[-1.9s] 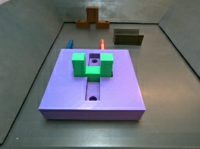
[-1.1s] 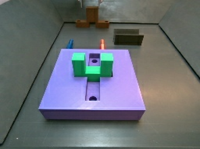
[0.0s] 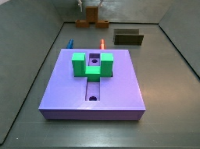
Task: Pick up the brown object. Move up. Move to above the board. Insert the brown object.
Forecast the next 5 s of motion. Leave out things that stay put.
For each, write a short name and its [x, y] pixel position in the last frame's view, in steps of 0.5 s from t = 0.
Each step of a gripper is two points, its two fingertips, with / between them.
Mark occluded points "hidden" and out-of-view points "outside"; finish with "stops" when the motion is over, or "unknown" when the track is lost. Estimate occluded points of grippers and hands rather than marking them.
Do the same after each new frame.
gripper: [98, 12]/[82, 11] [97, 15]/[82, 13] [93, 14]/[86, 14] [94, 14]/[87, 14] [94, 15]/[87, 14] [93, 6]/[86, 6] outside outside outside outside outside

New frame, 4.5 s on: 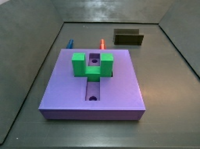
brown T-shaped block: hidden hidden [102, 1] [101, 16] [100, 26] [100, 31] [96, 41] [92, 51] [90, 65] [91, 72] [93, 75]
gripper: outside outside outside outside [101, 12]/[92, 8] [99, 15]/[96, 9] [96, 21]/[97, 14] [93, 35]/[93, 27] [91, 51]/[92, 42] [91, 59]/[92, 50] [92, 59]/[93, 50]

